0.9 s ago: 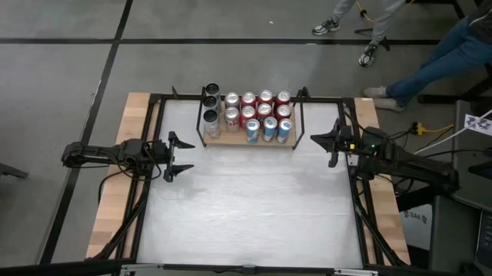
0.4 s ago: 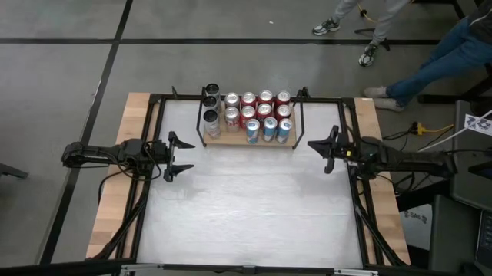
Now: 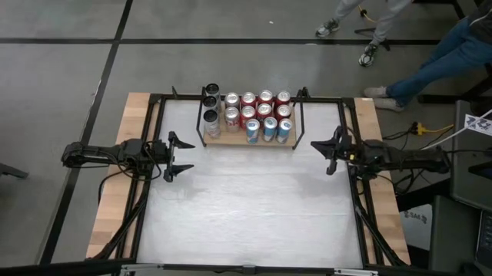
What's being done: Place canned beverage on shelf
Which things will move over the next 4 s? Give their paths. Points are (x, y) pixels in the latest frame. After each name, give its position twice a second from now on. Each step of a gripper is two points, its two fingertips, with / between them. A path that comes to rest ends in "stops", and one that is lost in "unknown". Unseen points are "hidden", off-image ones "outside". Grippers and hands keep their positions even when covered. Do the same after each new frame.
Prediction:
robot's right gripper: (310, 143)/(310, 143) (316, 144)/(316, 144) (313, 148)/(313, 148) (310, 150)/(310, 150) stops

